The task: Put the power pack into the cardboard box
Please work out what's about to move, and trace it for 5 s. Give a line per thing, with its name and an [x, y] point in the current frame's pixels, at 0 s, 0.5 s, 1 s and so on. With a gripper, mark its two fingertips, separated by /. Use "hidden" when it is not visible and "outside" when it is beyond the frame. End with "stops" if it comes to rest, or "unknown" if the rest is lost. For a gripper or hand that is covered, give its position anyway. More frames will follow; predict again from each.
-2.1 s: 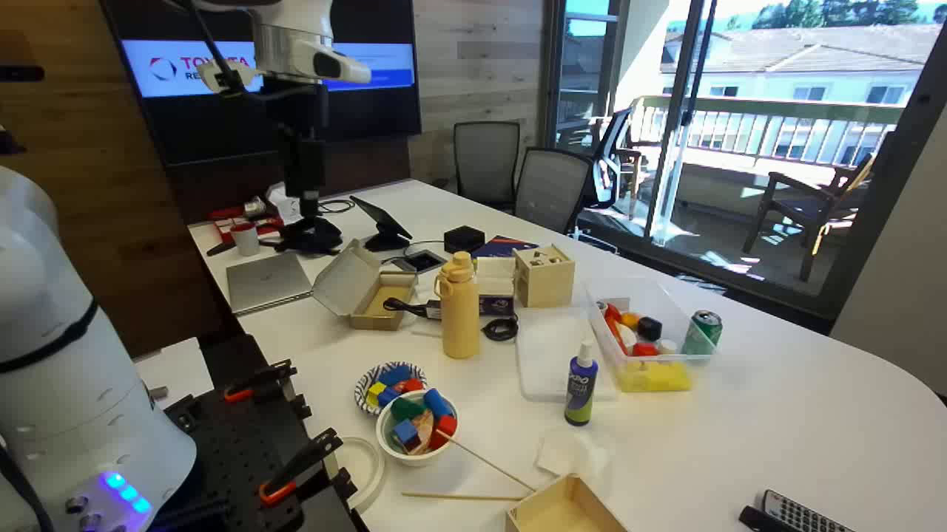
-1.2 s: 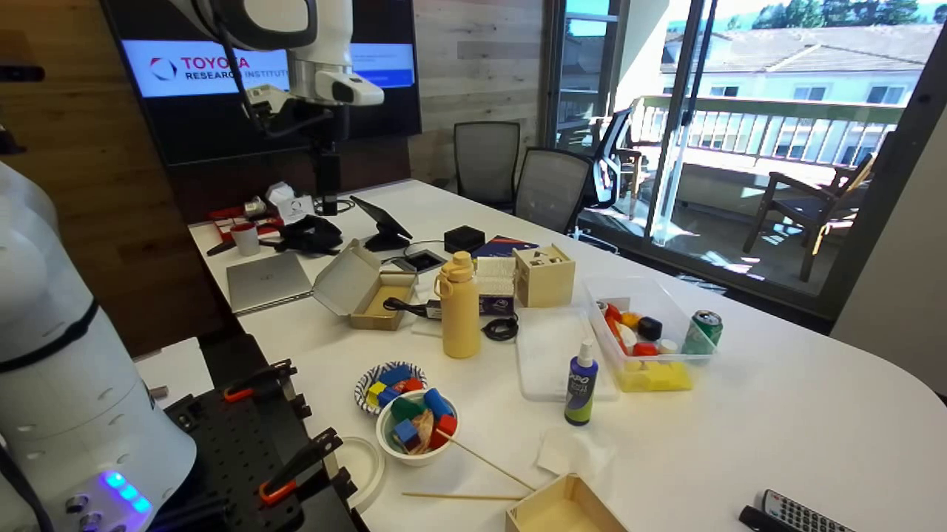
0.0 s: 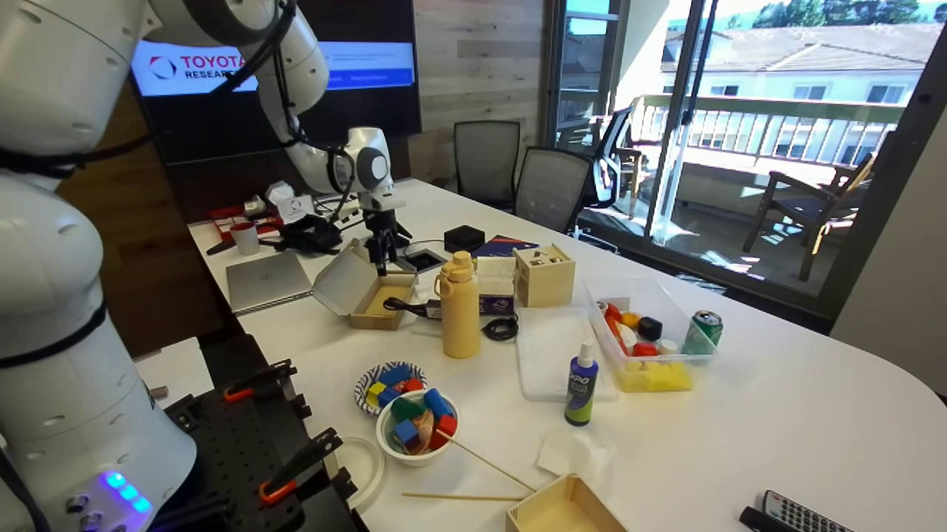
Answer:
black power pack with cables: [445, 312] [445, 312] [445, 312] [445, 312] [445, 312] [445, 312] [445, 314] [445, 316] [445, 309] [440, 283] [413, 239]
gripper: [384, 274]/[393, 261] [409, 283]/[418, 269] [424, 283]/[437, 270] [425, 292]/[441, 280] [428, 307]/[445, 296] [424, 314]/[441, 303] [423, 317]/[440, 306] [428, 317]/[437, 310] [430, 314]/[437, 309] [431, 280]/[436, 275] [402, 234]/[405, 229]

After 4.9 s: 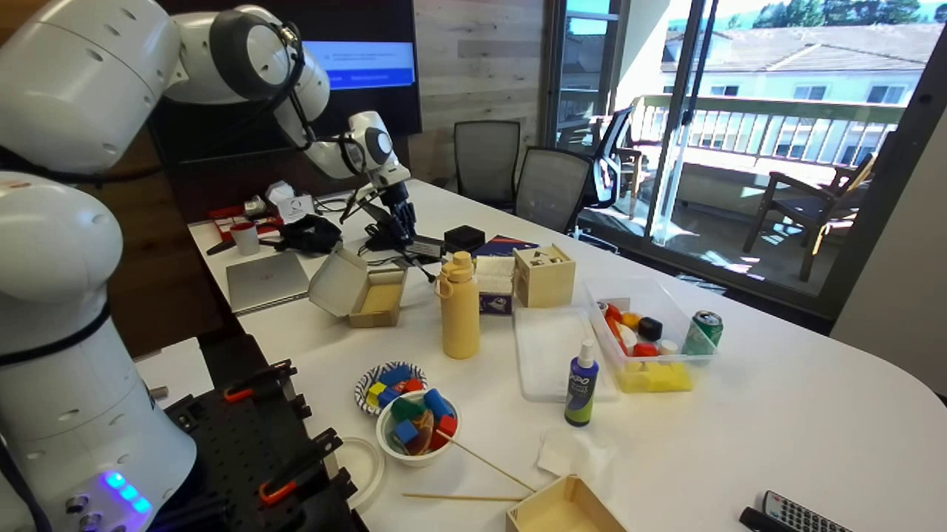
black power pack with cables: [422, 247] [391, 217] [380, 197] [364, 185] [348, 174] [345, 195] [340, 214] [356, 236] [366, 258] [368, 277] [370, 297]
gripper: [411, 244]/[414, 239] [384, 216]/[383, 212] [373, 192]/[371, 188] [365, 164]/[363, 161] [341, 167]/[339, 162] [334, 185]/[335, 179] [329, 203]/[334, 197] [345, 227]/[353, 221] [360, 247]/[369, 242] [358, 272]/[369, 267] [355, 293]/[369, 289]

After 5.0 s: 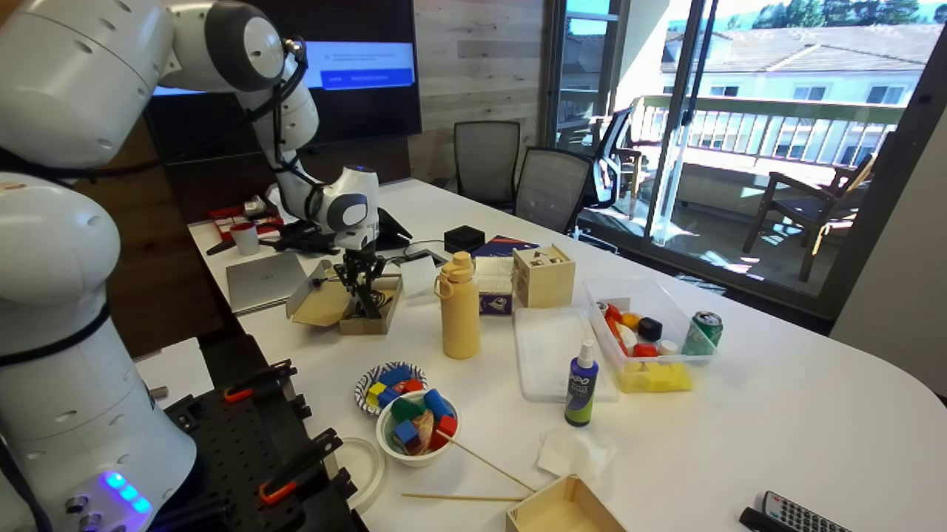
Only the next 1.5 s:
gripper: [355, 293]/[369, 289] [350, 288]/[378, 279] [351, 247]/[376, 235] [333, 207]/[352, 198]

